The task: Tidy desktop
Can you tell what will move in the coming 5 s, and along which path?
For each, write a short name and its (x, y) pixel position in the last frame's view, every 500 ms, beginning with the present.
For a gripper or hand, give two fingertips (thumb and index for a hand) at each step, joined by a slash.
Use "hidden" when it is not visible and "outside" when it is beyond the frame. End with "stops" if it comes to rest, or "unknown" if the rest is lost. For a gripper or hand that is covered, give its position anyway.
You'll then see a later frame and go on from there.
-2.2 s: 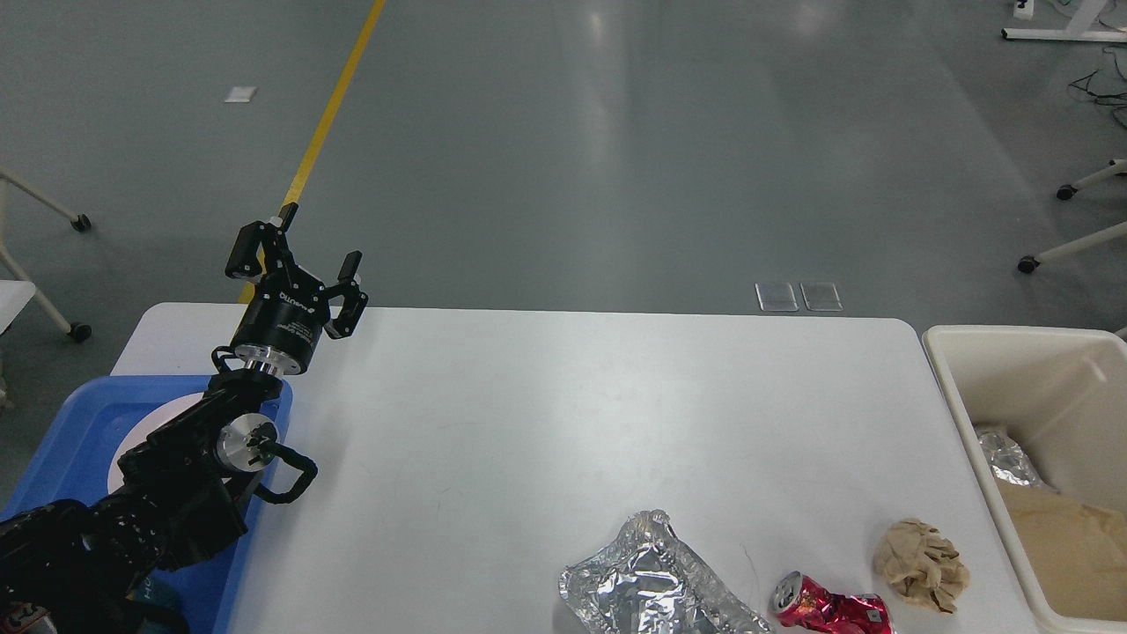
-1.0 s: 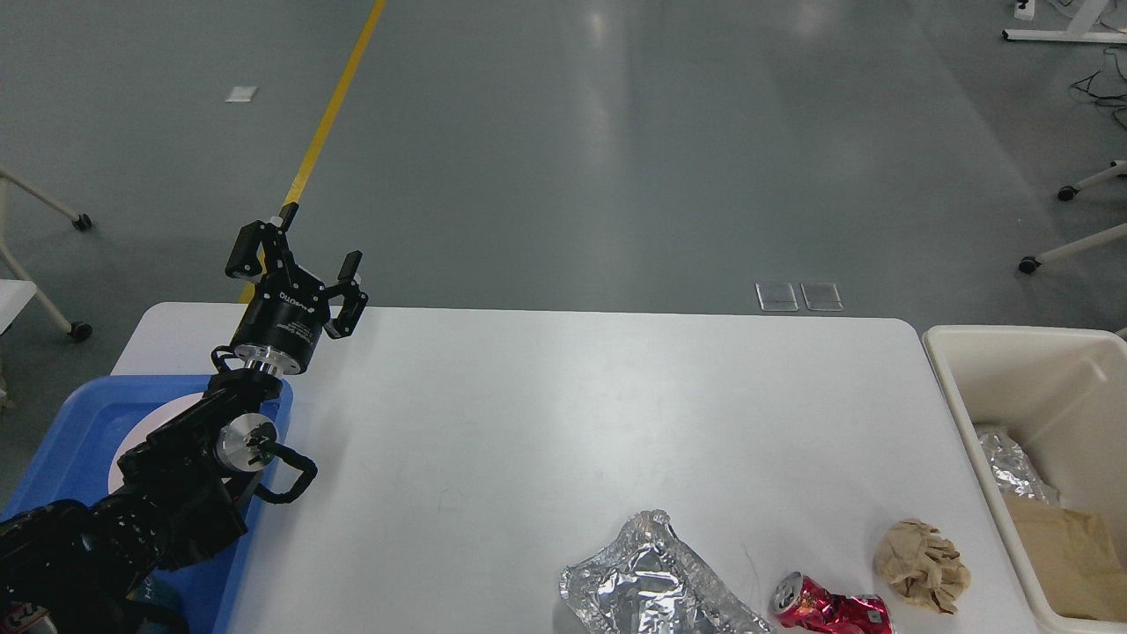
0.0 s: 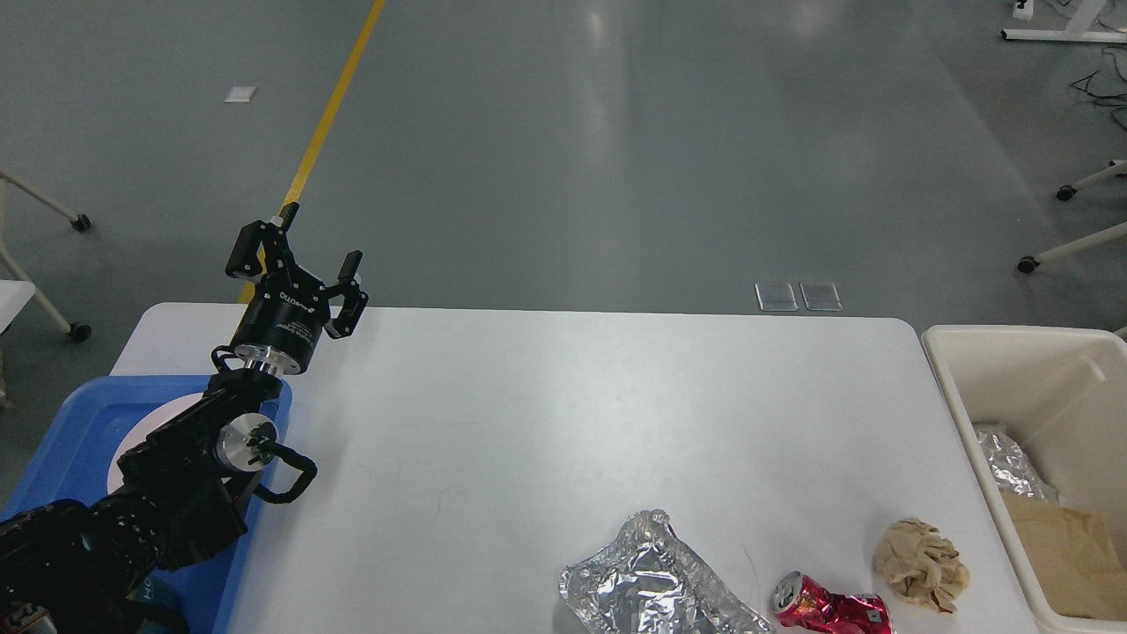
crumpled brown paper ball: (921, 565) (921, 565) (921, 565) (921, 565) (921, 565) (921, 565) (920, 567) (917, 571) (951, 425) (1026, 299) (1124, 252)
robot's right gripper: outside (978, 108)/(1083, 120) (801, 145)/(896, 138) (796, 338)/(879, 333) (849, 497)/(933, 504) (876, 555)/(959, 569) (892, 570)/(961, 584) (907, 574)/(907, 574) (940, 459)/(940, 459) (993, 283)/(993, 283) outside

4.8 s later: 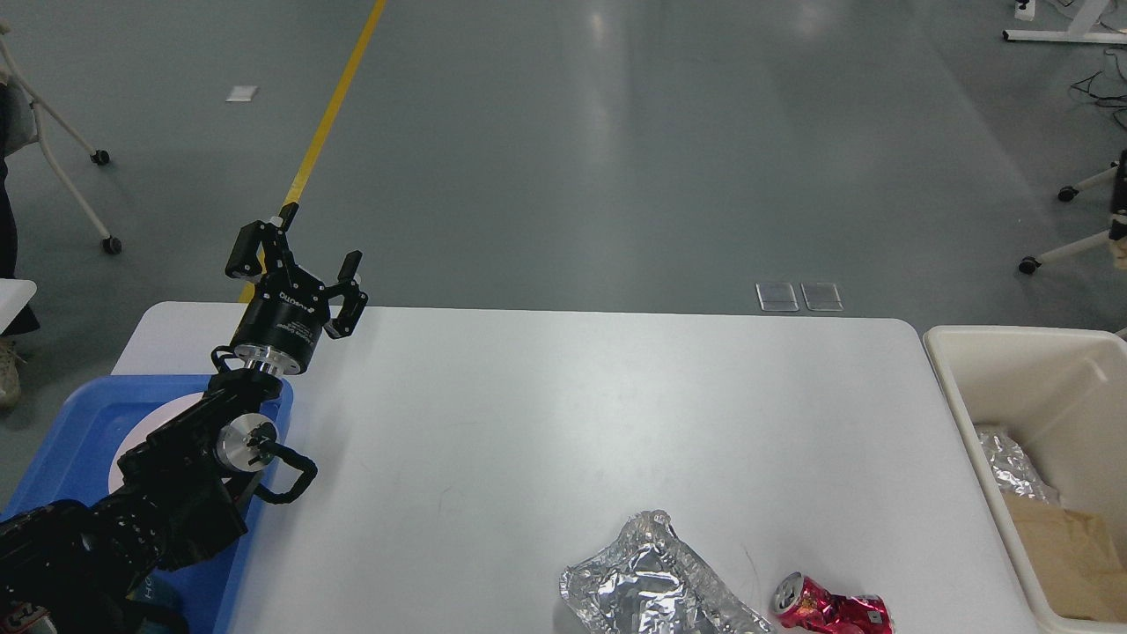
crumpled brown paper ball: (1124, 252) hidden hidden hidden (1042, 532) stops
robot's right gripper: outside outside outside outside (1106, 353)/outside (1097, 166)/outside (1105, 200)/outside (1124, 371)/outside (1062, 475)/outside (960, 511)/(1049, 528) (882, 505)/(958, 487)

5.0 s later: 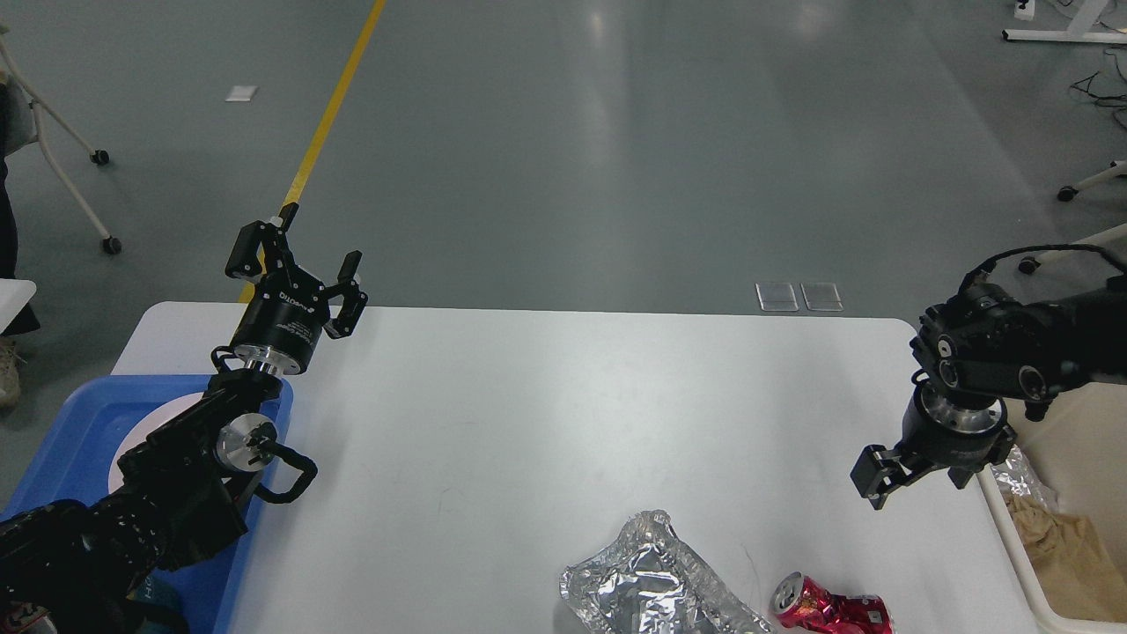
robot's right gripper: (881, 505)/(956, 487) (856, 512)/(927, 489) (862, 520)/(939, 507) (868, 482)/(947, 478) (948, 511)/(1036, 551) outside (937, 595)/outside (902, 456)/(973, 507) (812, 426)/(869, 479) (799, 406)/(845, 466) (829, 375)/(865, 441)

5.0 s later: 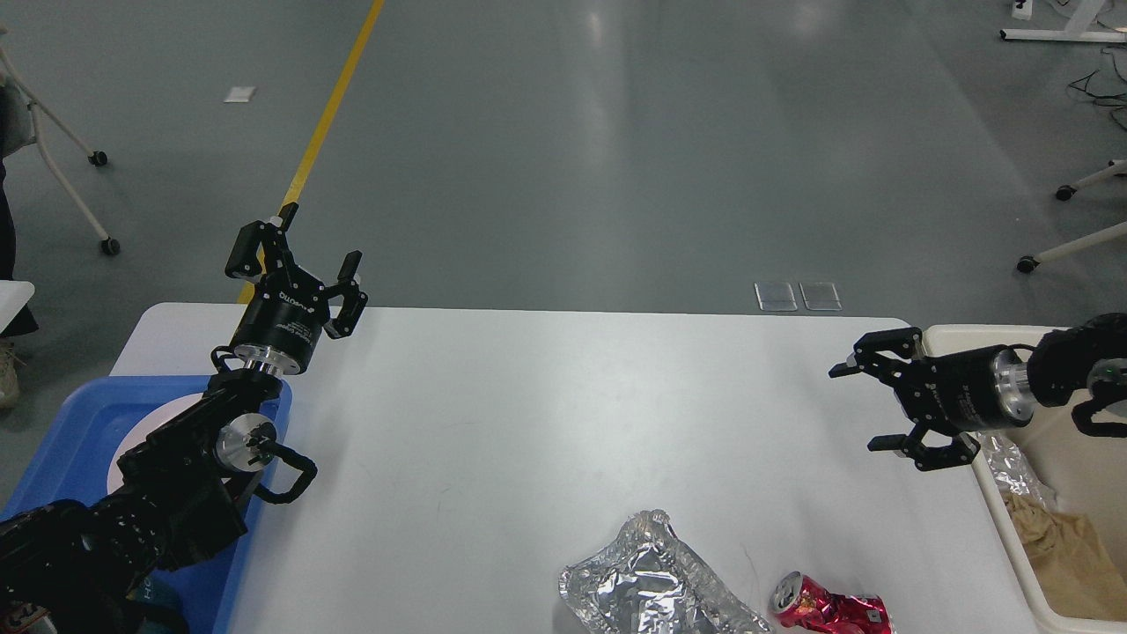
robot's right gripper: (829, 375)/(865, 441) (896, 416)/(944, 480) (878, 446)/(946, 489) (835, 506)/(911, 517) (810, 557)/(885, 551) (787, 587)/(861, 572) (804, 621)/(880, 609) (839, 629)/(917, 619) outside (844, 561)/(922, 576) (949, 528)/(1020, 588)

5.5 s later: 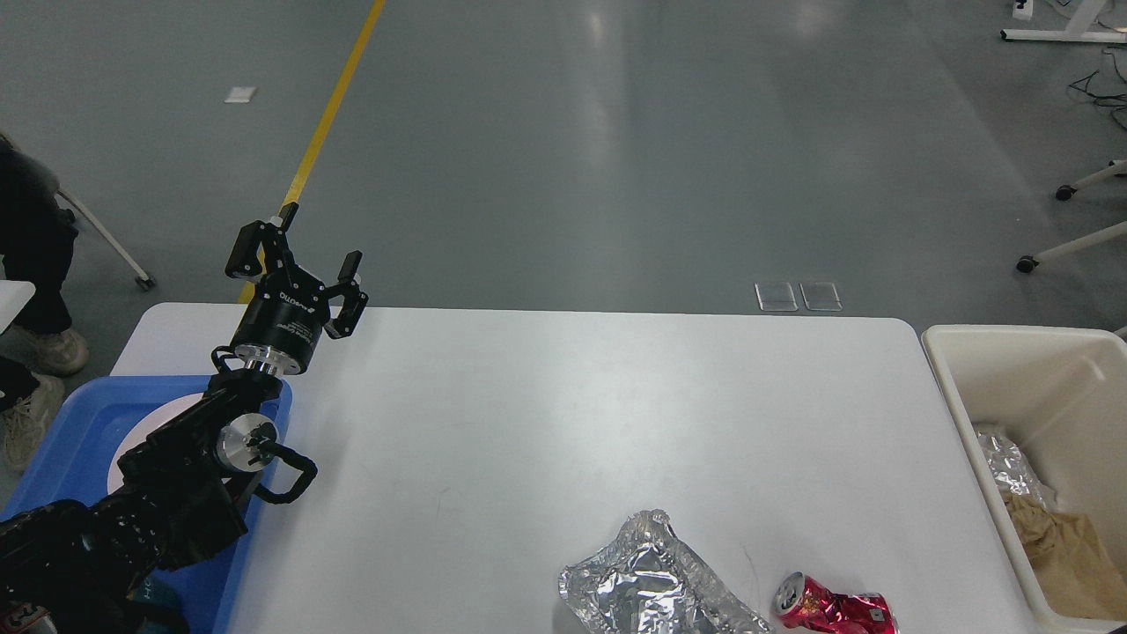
human hand: outside outside outside outside outside outside outside (144, 137)/(155, 151) (152, 155)/(163, 171) (100, 174)/(108, 194) (79, 168)/(84, 190)
robot's right gripper: outside (1119, 601)/outside (1068, 584)/outside (986, 563)/(1056, 632) (1019, 546)/(1088, 620) (964, 483)/(1020, 551) (967, 485)/(1024, 553) (987, 436)/(1039, 501) (1071, 371)/(1122, 435) outside outside

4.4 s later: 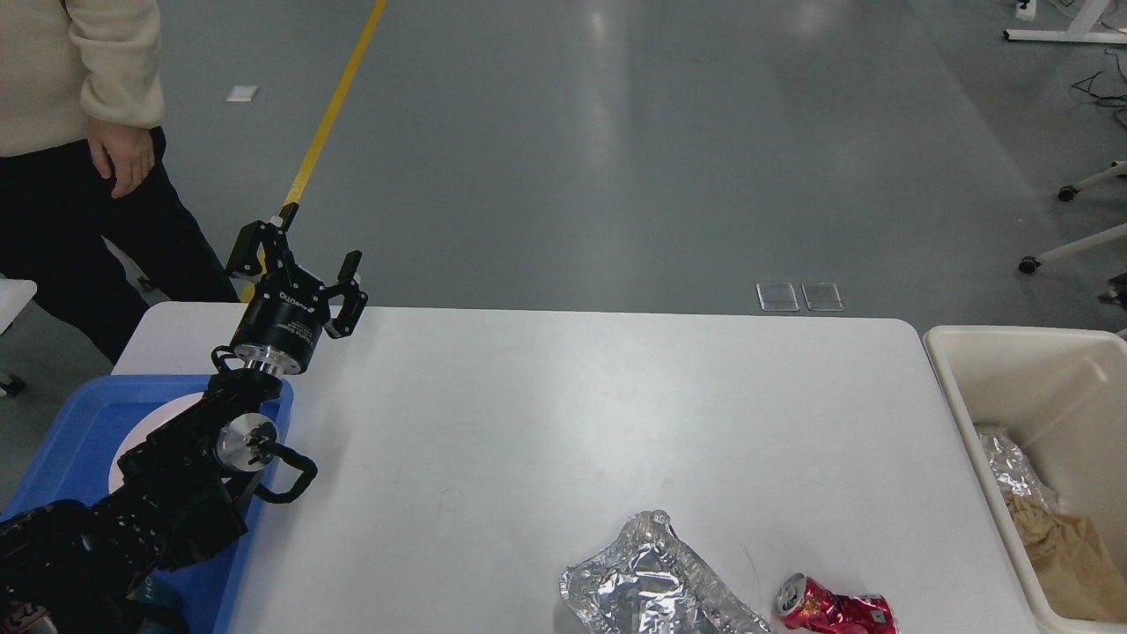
human hand: (106, 176)/(115, 195) (85, 170)/(91, 192) (50, 164)/(54, 187) (8, 158)/(9, 182) (103, 168)/(111, 186) (131, 162)/(140, 176) (112, 157)/(119, 173) (41, 160)/(43, 176) outside (0, 155)/(0, 173) (0, 157)/(0, 174)
robot's right gripper: (1114, 295)/outside outside outside outside (1026, 204)/outside (814, 301)/(898, 291) (723, 439)/(796, 432) (626, 493)/(697, 478) (640, 503)/(709, 493) (631, 524)/(700, 512) (641, 539)/(709, 529)

